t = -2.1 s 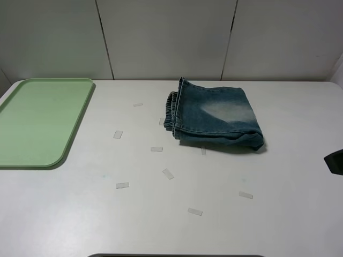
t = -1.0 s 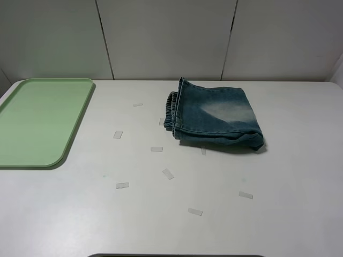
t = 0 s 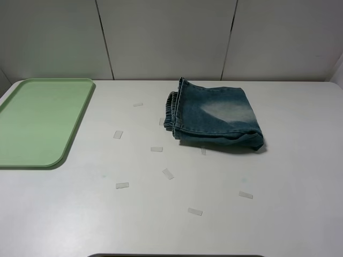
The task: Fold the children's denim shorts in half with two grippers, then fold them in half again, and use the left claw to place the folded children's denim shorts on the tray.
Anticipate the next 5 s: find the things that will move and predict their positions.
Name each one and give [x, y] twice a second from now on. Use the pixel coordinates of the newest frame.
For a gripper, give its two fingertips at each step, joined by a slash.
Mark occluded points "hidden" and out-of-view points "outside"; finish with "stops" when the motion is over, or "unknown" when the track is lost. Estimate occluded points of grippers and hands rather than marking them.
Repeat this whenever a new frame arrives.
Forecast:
left gripper: outside outside outside outside [0, 84]/[24, 84] [49, 95]/[83, 96] [113, 101]/[152, 102] [150, 102]/[185, 104] [163, 112]/[192, 111] [174, 115]/[195, 114] [181, 115]/[190, 114]

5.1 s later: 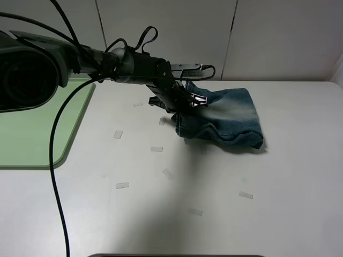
folded blue denim shorts: [218, 116] [203, 115] [165, 115] [112, 111] [75, 111] [50, 109] [37, 111] [35, 115] [32, 118] stops
left gripper: [183, 115]/[189, 114] [169, 108]/[175, 107] [134, 90]/[140, 89] [83, 83]/[89, 82] outside outside outside outside [0, 89]/[22, 89] outside outside

